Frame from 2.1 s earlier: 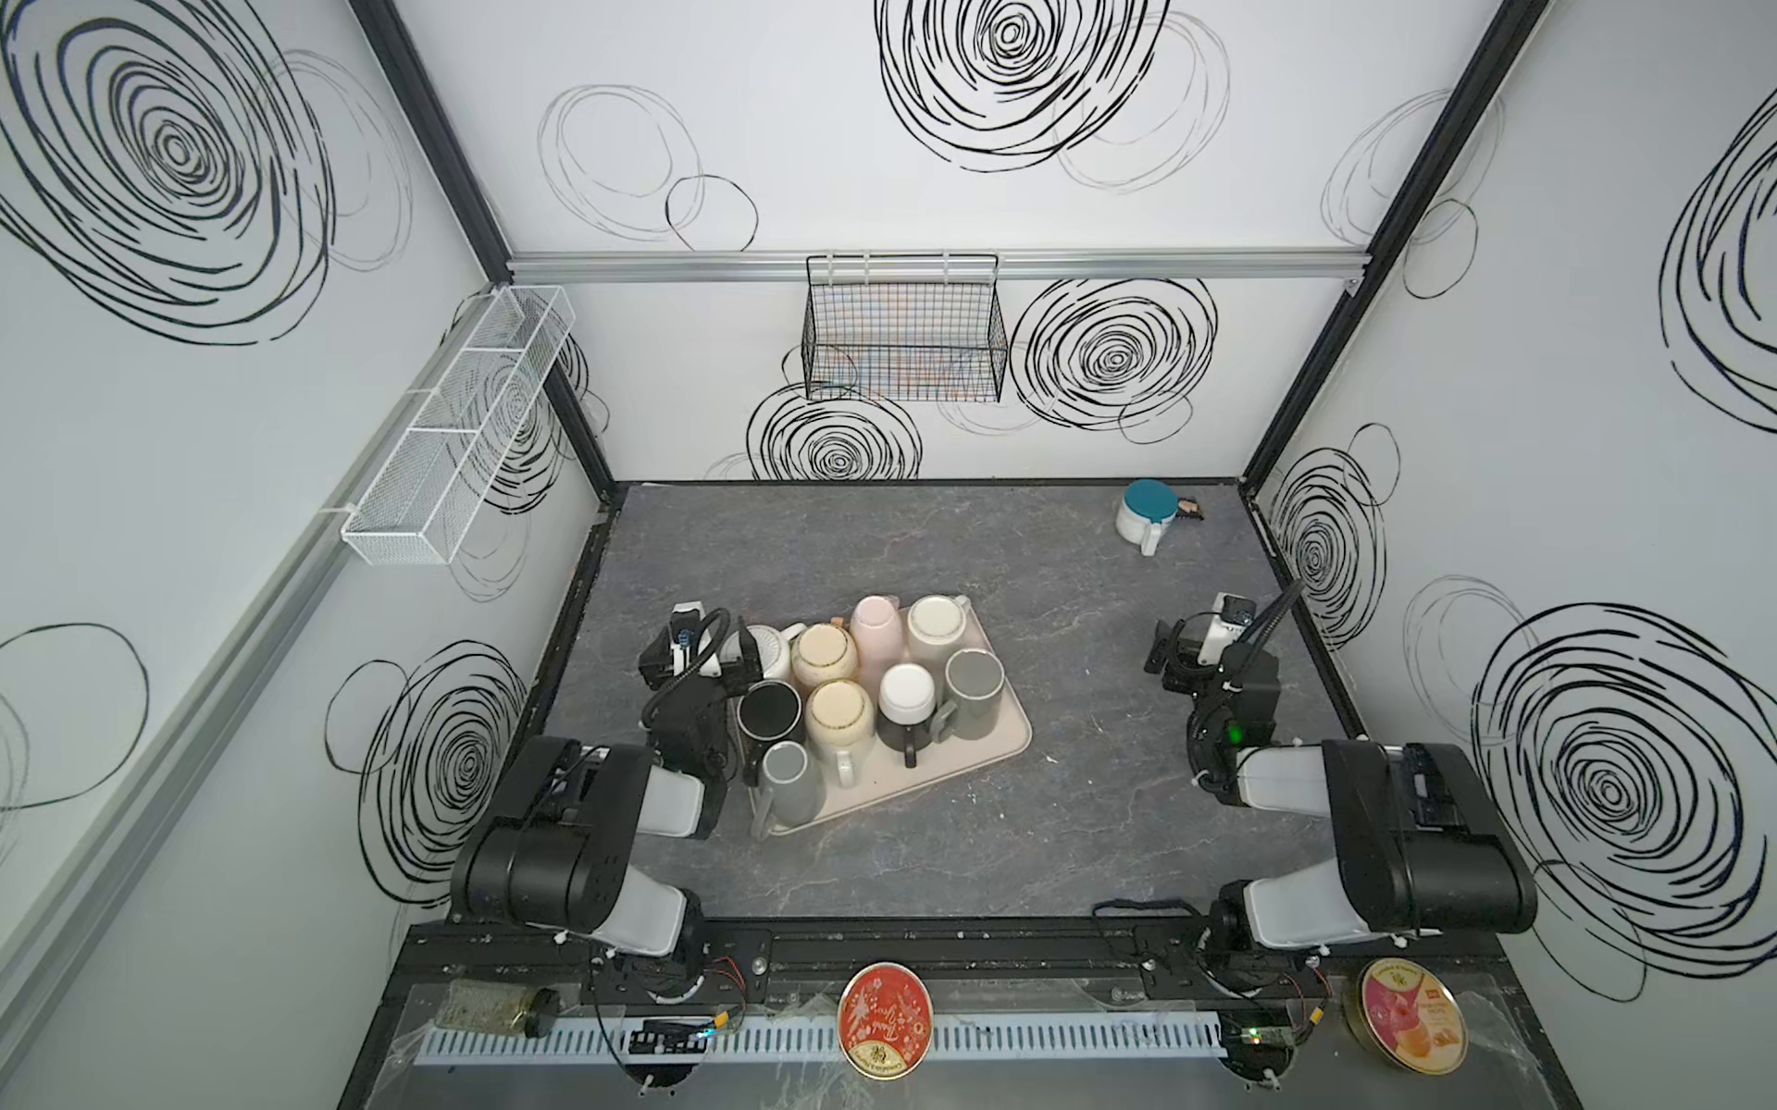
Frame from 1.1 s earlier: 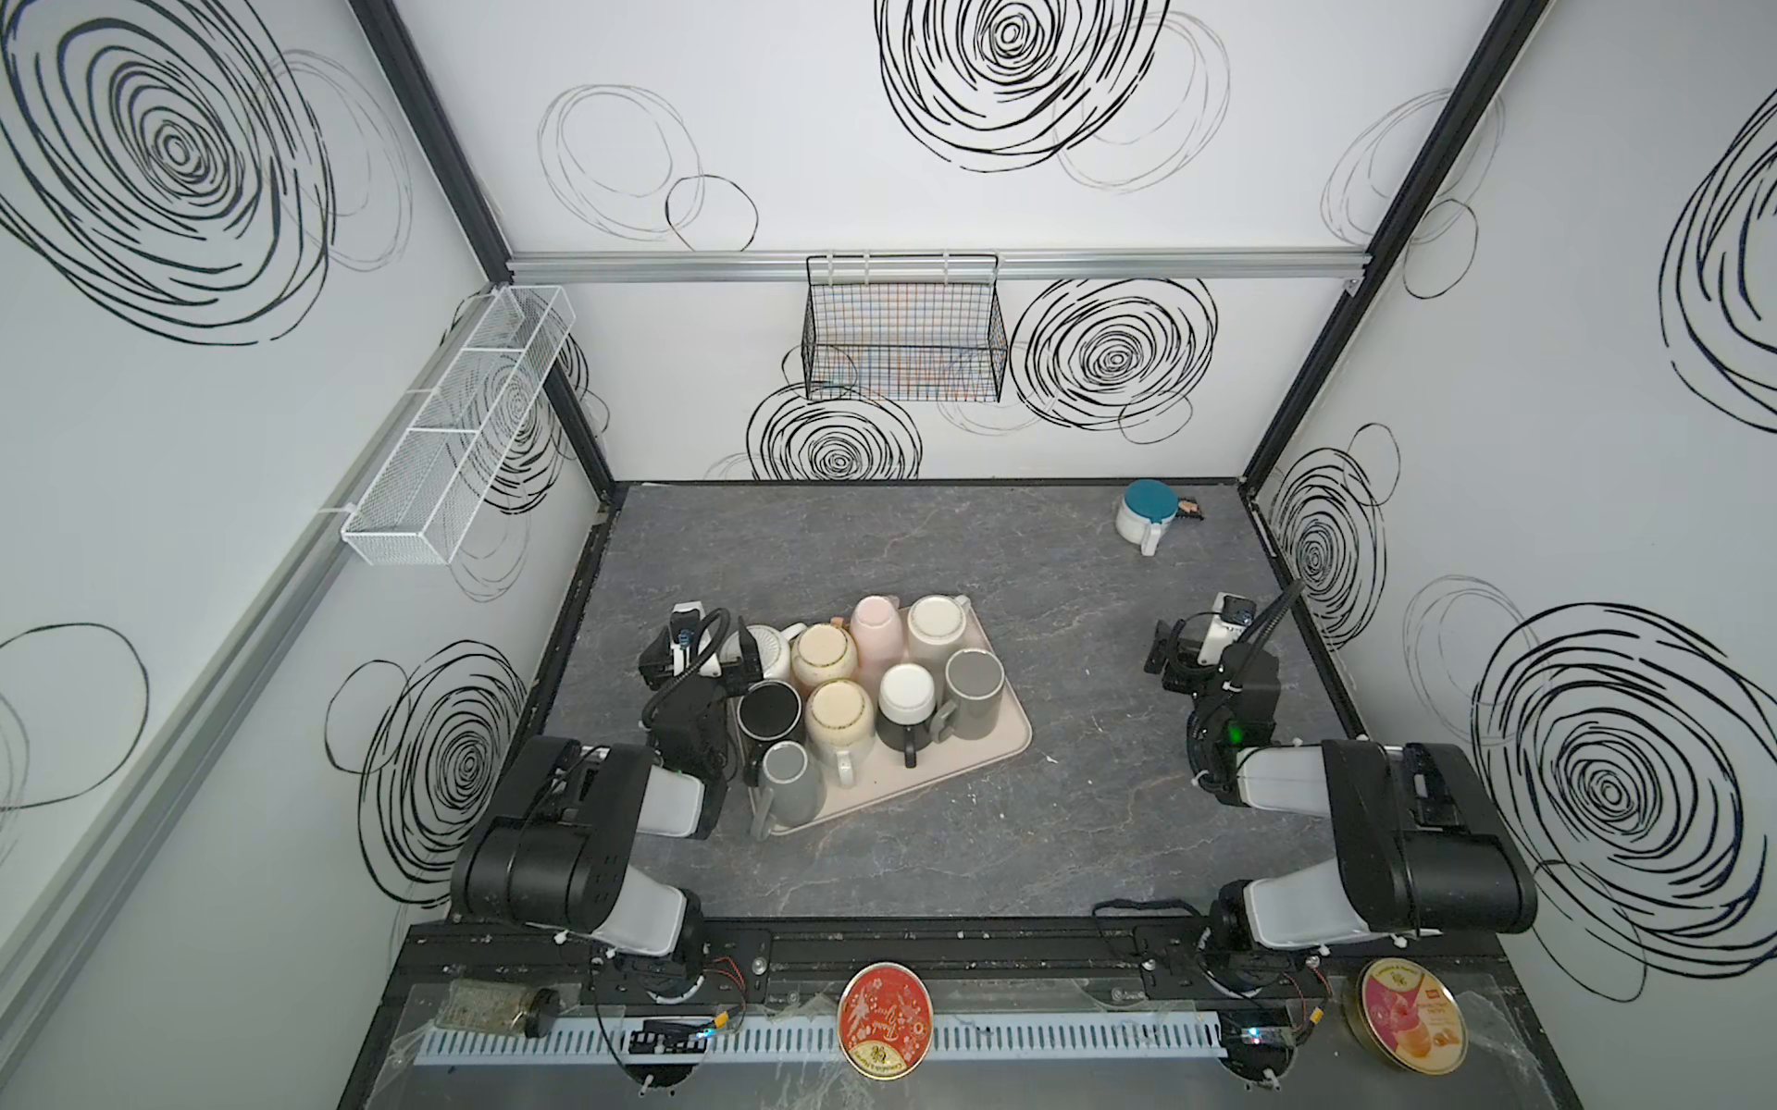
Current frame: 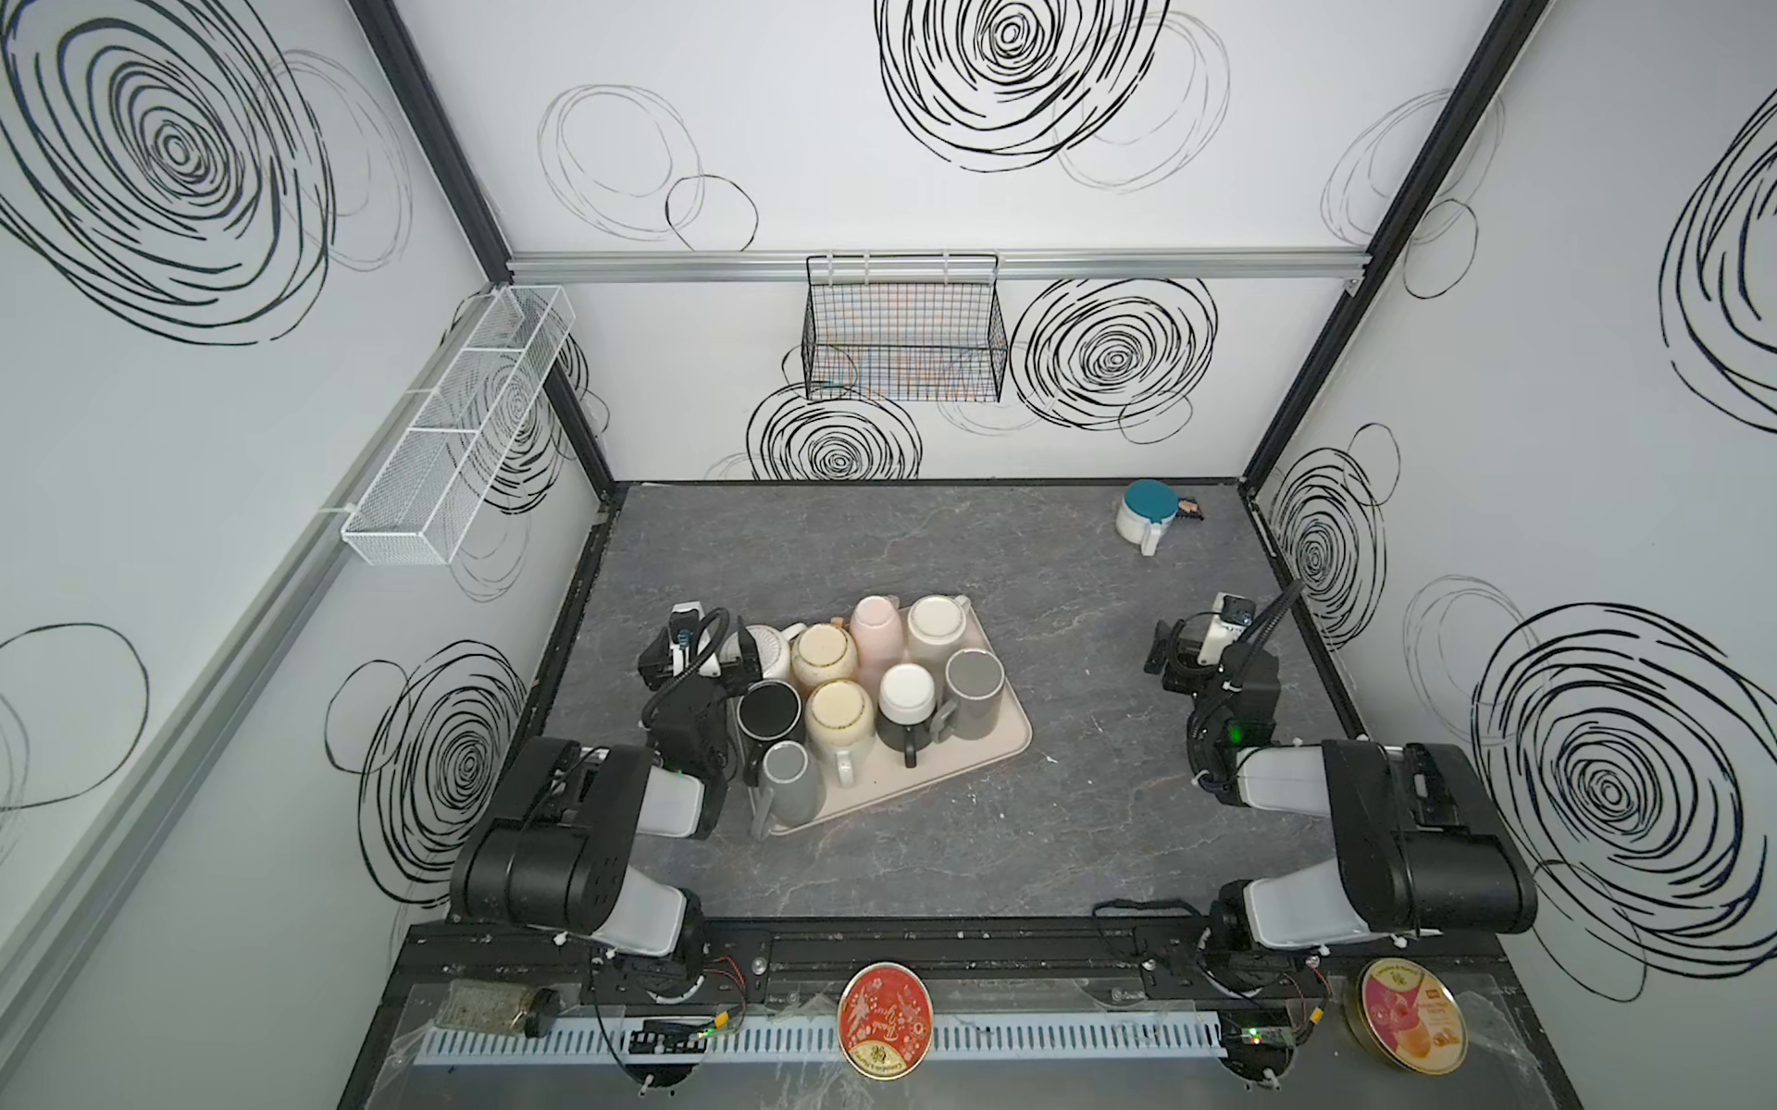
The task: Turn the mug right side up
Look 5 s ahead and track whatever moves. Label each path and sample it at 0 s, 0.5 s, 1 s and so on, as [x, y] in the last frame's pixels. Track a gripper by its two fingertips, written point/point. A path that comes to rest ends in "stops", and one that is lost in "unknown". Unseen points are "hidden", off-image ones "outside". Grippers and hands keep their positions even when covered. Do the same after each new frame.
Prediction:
beige tray: [877, 716] [877, 716] [877, 716] [876, 714] [880, 688] [889, 645] [891, 621] stops
dark grey mug: [972, 691] [970, 691] [967, 691] [968, 687] [975, 653] [981, 604] [983, 579] [983, 574] [981, 563] [977, 542] [977, 539]
black and white mug: [905, 708] [905, 708] [905, 708] [907, 704] [917, 674] [929, 626] [932, 604] stops
cream speckled mug: [839, 727] [839, 727] [839, 727] [842, 725] [856, 696] [871, 648] [876, 624] stops
large white mug: [755, 663] [755, 663] [755, 663] [754, 663] [760, 645] [775, 611] [782, 592] stops
round beige mug: [825, 658] [825, 658] [825, 658] [822, 655] [826, 632] [837, 595] [841, 575] stops
pink mug: [877, 633] [877, 633] [877, 633] [875, 630] [875, 607] [882, 569] [885, 548] stops
small white mug: [936, 630] [936, 630] [936, 630] [933, 625] [932, 598] [936, 558] [936, 537] stops
black mug: [772, 724] [772, 724] [772, 724] [775, 721] [791, 694] [810, 651] [815, 626] stops
light grey mug: [791, 785] [791, 785] [791, 785] [792, 783] [806, 754] [828, 705] [837, 677] stops
robot's left gripper: [670, 631]/[739, 622] [625, 603]/[689, 568] [652, 730]/[679, 686] [711, 740]/[726, 717] [744, 710]/[750, 702] [776, 651]/[782, 641] [755, 640]/[773, 619] [744, 634]/[774, 617] [763, 625]/[797, 611] [766, 627]/[801, 614] [778, 629]/[814, 617]
robot's right gripper: [1162, 624]/[1229, 636] [1120, 584]/[1169, 592] [1024, 710]/[1057, 718] [1001, 701]/[1013, 703] [1000, 655]/[1001, 655] [1006, 581]/[1008, 581] [1028, 559]/[1058, 562] [971, 599]/[1014, 595] [964, 582]/[1007, 582] [969, 580]/[1003, 580] [991, 586]/[1010, 583]

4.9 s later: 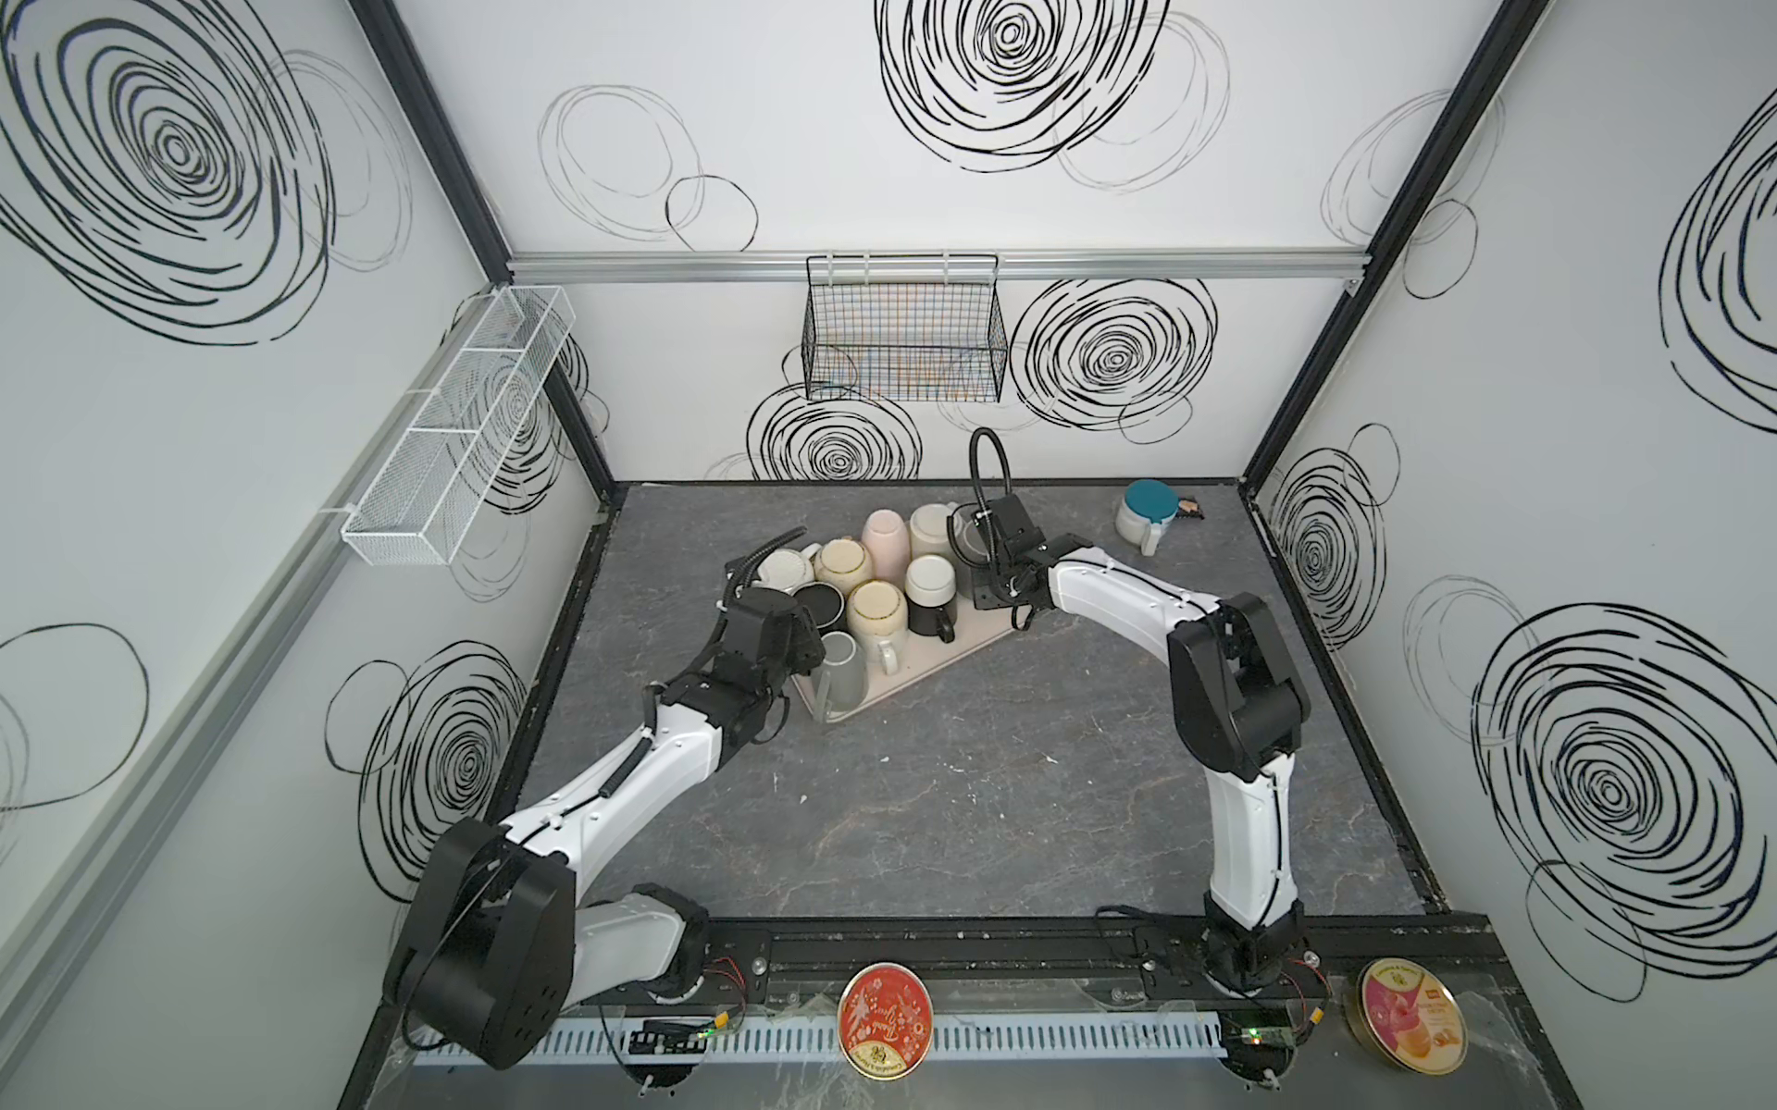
dark grey mug: [977, 544] [977, 527] [975, 540] [983, 530] [988, 492] [979, 480] [966, 480] [999, 478] [1061, 490] [1067, 561] [1071, 586]
robot's left gripper: [775, 629]/[811, 617] [779, 628]/[816, 616] [783, 628]/[820, 617] [819, 609]/[855, 602] [843, 586]/[890, 590] [907, 550]/[933, 557] [947, 527]/[960, 531] [981, 520]/[983, 520] [1033, 523]/[1039, 525] [1041, 582]/[1046, 587] [1039, 588]/[1042, 594]
robot's right gripper: [992, 585]/[1003, 583] [984, 566]/[1007, 562] [990, 577]/[996, 575] [1000, 572]/[1007, 570] [993, 534]/[1000, 532] [984, 512]/[987, 510] [972, 525]/[973, 522] [994, 520]/[999, 514] [1132, 518]/[1157, 521] [1166, 567]/[1191, 579] [1137, 592]/[1162, 604]

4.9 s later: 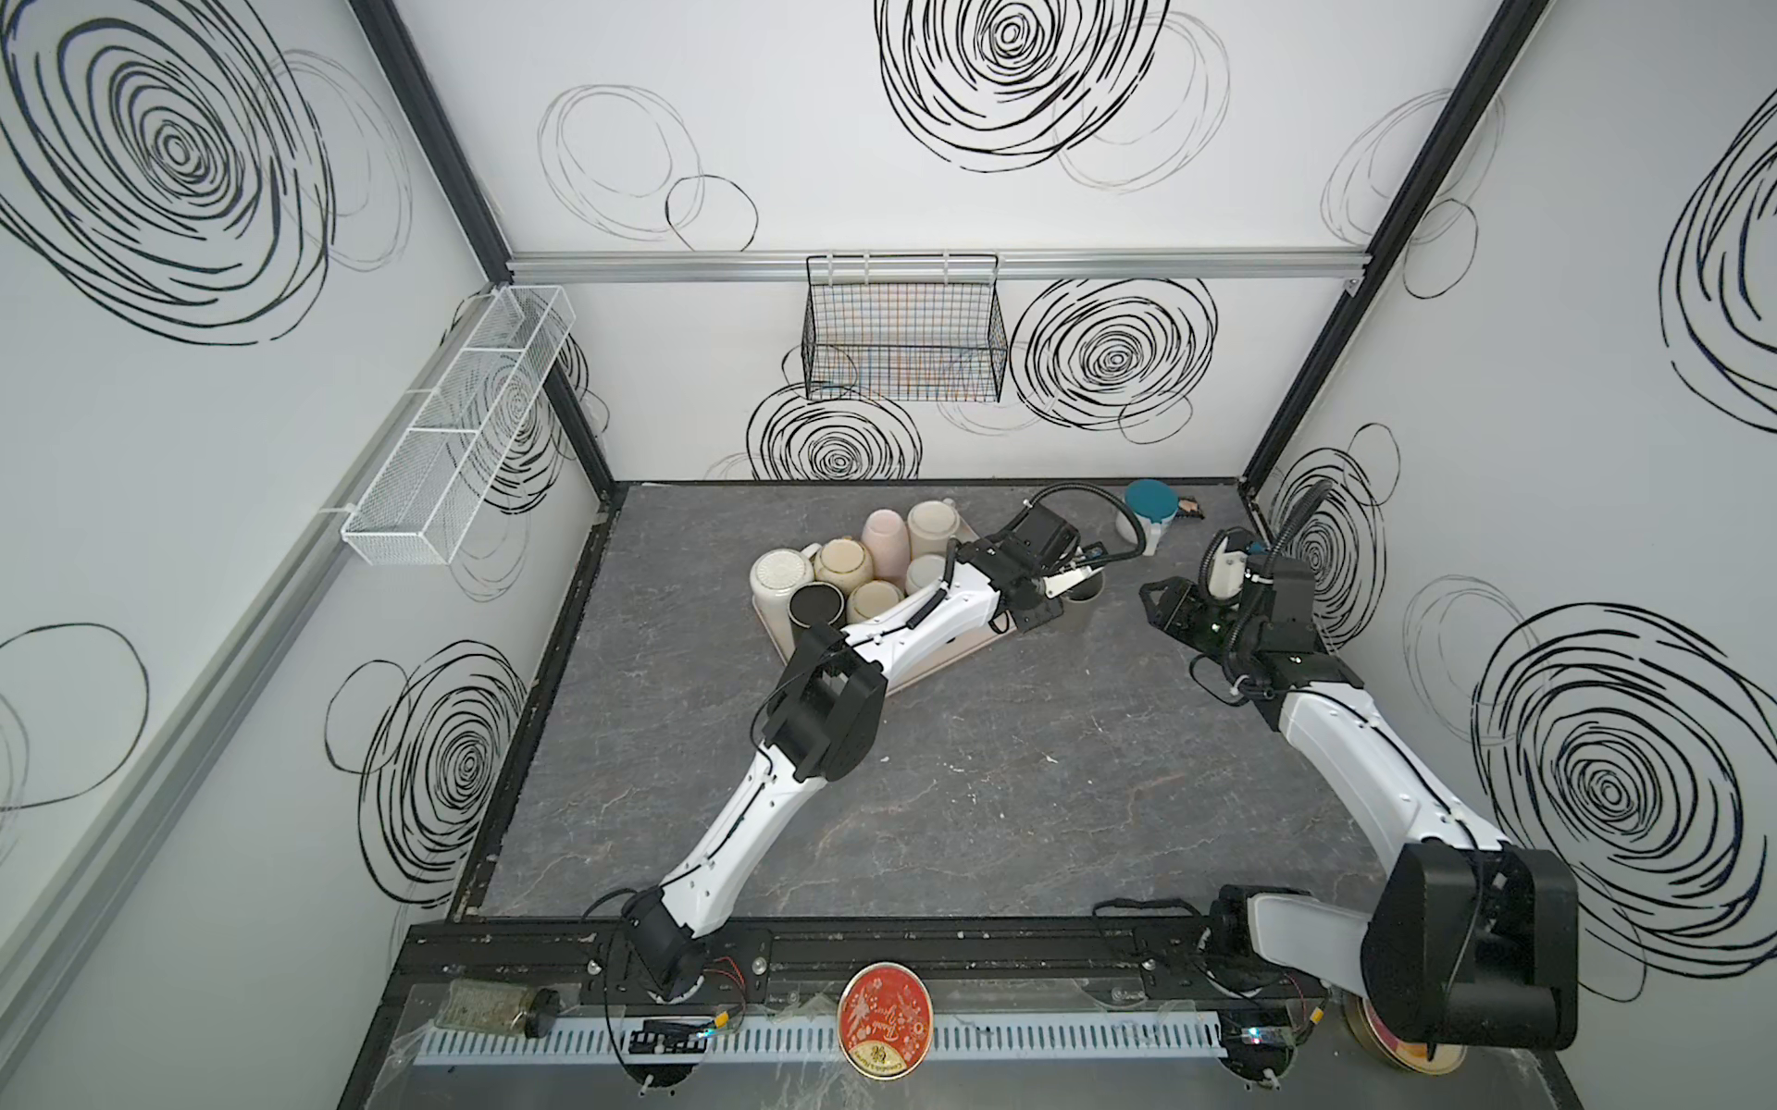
black and white mug: [930, 597] [930, 597] [930, 597] [930, 597] [930, 597] [930, 597] [930, 597] [939, 588] [952, 588] [962, 531] [939, 507]
robot's left gripper: [1040, 590]/[1043, 596] [1042, 556]/[1052, 579] [1032, 541]/[1045, 569] [1008, 521]/[1025, 549] [985, 548]/[1003, 579] [920, 525]/[957, 552] [833, 618]/[878, 631] [844, 613]/[890, 622] [852, 604]/[899, 612] [830, 580]/[880, 582] [872, 568]/[898, 566]
robot's right gripper: [1142, 588]/[1166, 600] [1118, 606]/[1141, 619] [1097, 612]/[1112, 620] [1060, 586]/[1070, 590] [1074, 579]/[1087, 583] [1023, 605]/[1040, 606] [939, 621]/[969, 617] [944, 617]/[957, 613] [960, 624]/[967, 622] [958, 569]/[964, 567] [941, 539]/[944, 537]

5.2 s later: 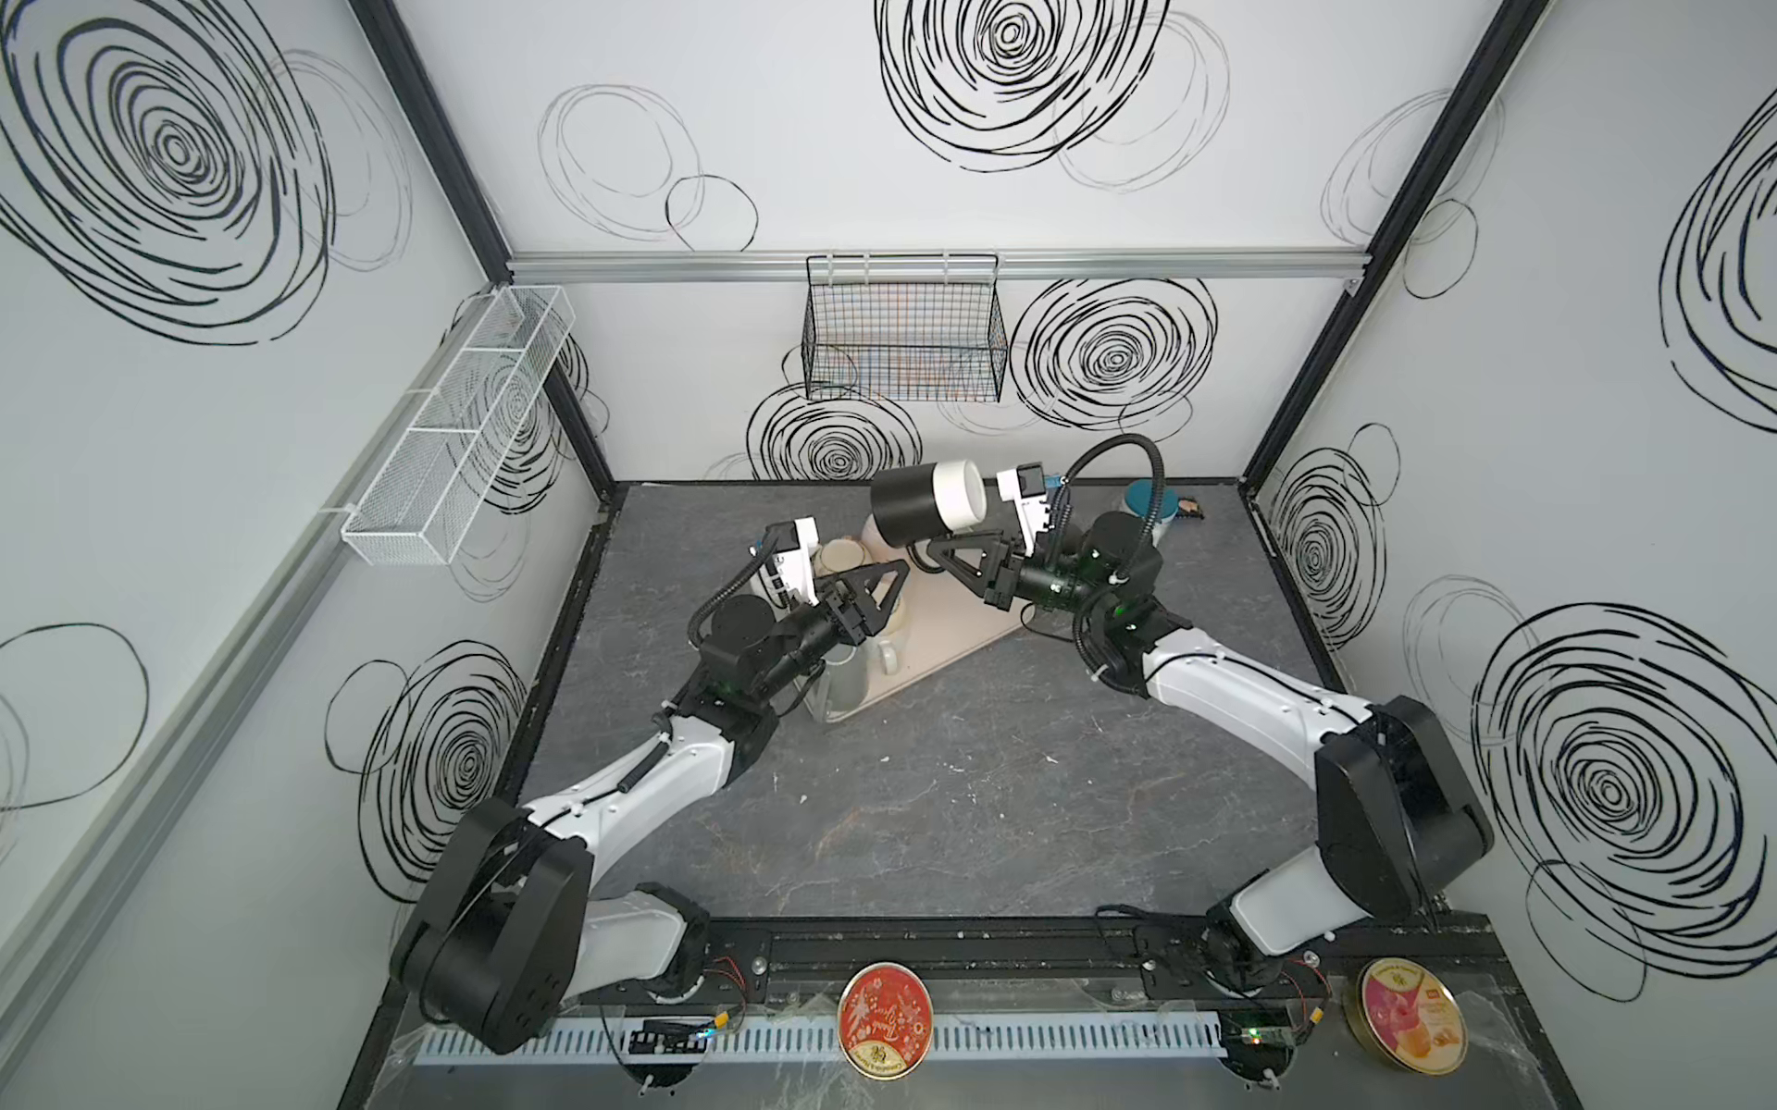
black and white mug: [927, 502] [911, 511] [922, 486] [976, 498] [1054, 561] [1072, 607] [1071, 612] [1066, 605] [1066, 603] [1066, 602] hidden
robot's left gripper: [881, 567]/[904, 564] [889, 561]/[907, 557] [926, 530]/[927, 530] [957, 527]/[963, 528] [1016, 584]/[1022, 590] [1040, 602]/[1044, 610] [1037, 611]/[1039, 618] [1032, 591]/[1037, 606] [1023, 574]/[1036, 607] [965, 540]/[994, 579] [832, 580]/[877, 608]
robot's right gripper: [930, 545]/[932, 543] [910, 557]/[912, 553] [923, 531]/[924, 529] [1020, 521]/[1033, 519] [1133, 551]/[1150, 558] [1138, 572]/[1156, 578] [1133, 586]/[1150, 593] [1124, 593]/[1140, 601] [1121, 595]/[1137, 603] [1065, 596]/[1084, 599] [943, 628]/[971, 624]

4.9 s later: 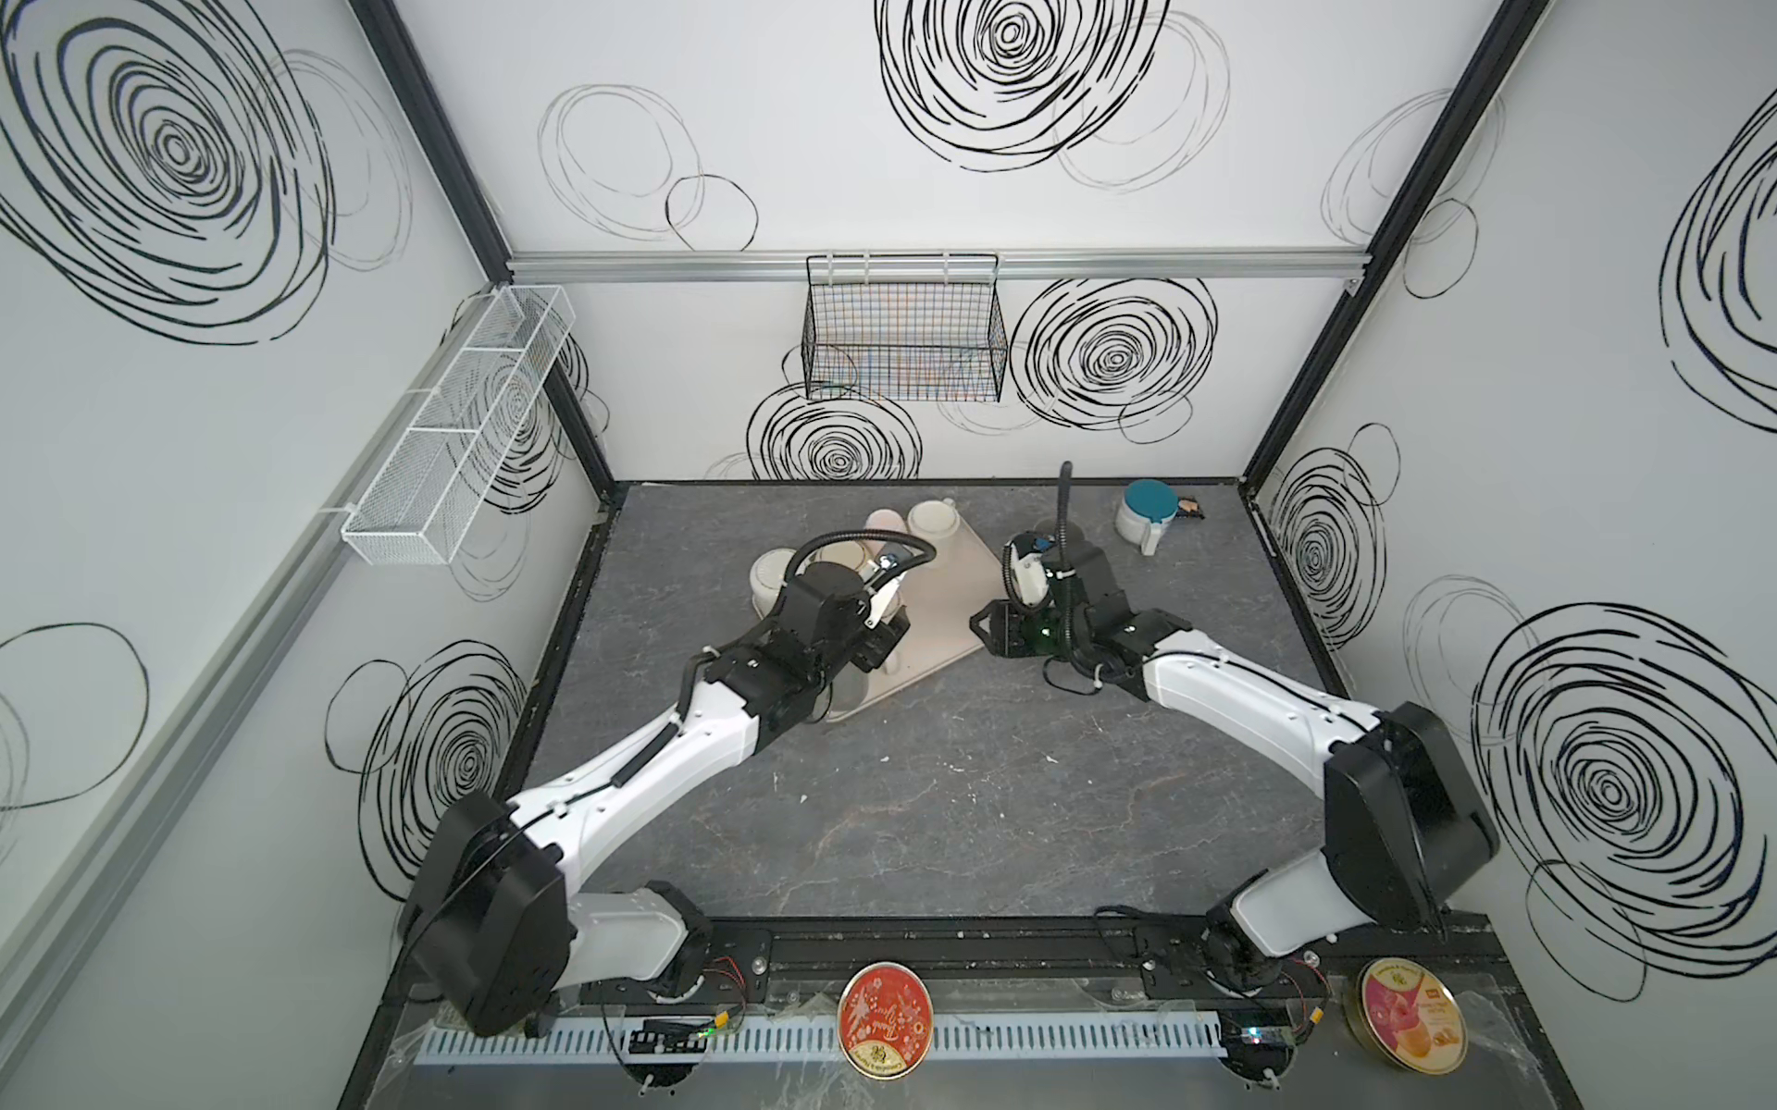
cream speckled mug: hidden [877, 619] [880, 602] [897, 599] [913, 590] [923, 556] [918, 532] [907, 528] [890, 544] stops
robot's left gripper: [859, 576]/[900, 607] [760, 624]/[811, 639] [761, 638]/[812, 650] [770, 640]/[819, 653] [805, 626]/[852, 642] [824, 603]/[869, 619] [830, 590]/[874, 611] [851, 586]/[887, 609] [858, 579]/[887, 595] [865, 581]/[894, 593] [894, 577]/[902, 585]
robot's right gripper: [970, 624]/[995, 622] [874, 651]/[909, 639] [879, 658]/[905, 648] [898, 647]/[907, 643] [931, 648]/[940, 645] [937, 600]/[945, 598] [921, 581]/[927, 577] [914, 578]/[917, 573] [899, 602]/[900, 597] stops

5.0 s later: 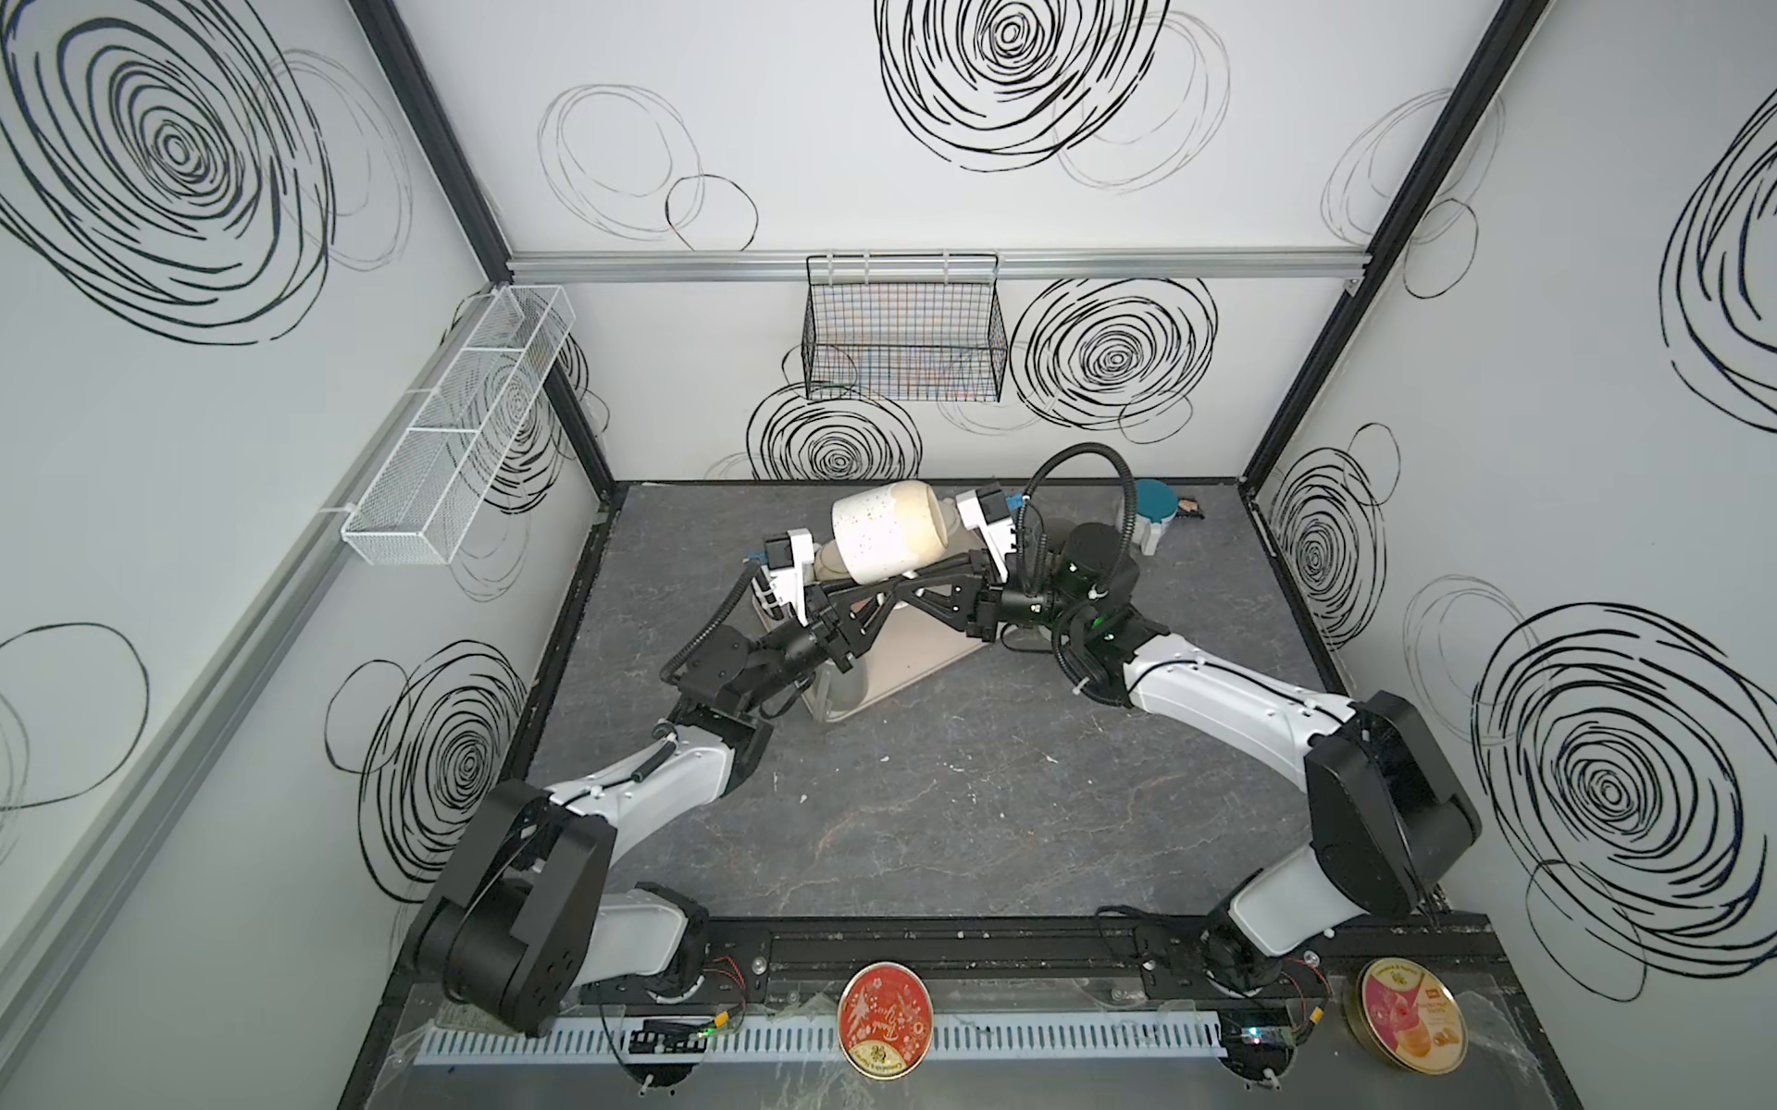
cream speckled mug: [888, 533] [891, 530] [928, 539] [991, 603] [1043, 650] [1059, 659] stops
robot's left gripper: [894, 577]/[902, 585] [897, 580]/[899, 584] [907, 582]/[913, 587] [960, 635]/[968, 641] [1009, 661]/[1015, 670] [1018, 670]/[1023, 679] [1030, 660]/[1034, 670] [1030, 644]/[1041, 670] [1028, 614]/[1047, 650] [956, 603]/[982, 638] [806, 602]/[847, 620]
robot's right gripper: [895, 592]/[896, 587] [899, 597]/[902, 579] [961, 567]/[976, 548] [1055, 551]/[1079, 549] [1124, 579]/[1147, 591] [1140, 588]/[1164, 602] [1137, 592]/[1162, 606] [1128, 602]/[1152, 616] [1118, 601]/[1142, 614] [1051, 590]/[1078, 597] [948, 611]/[975, 613]

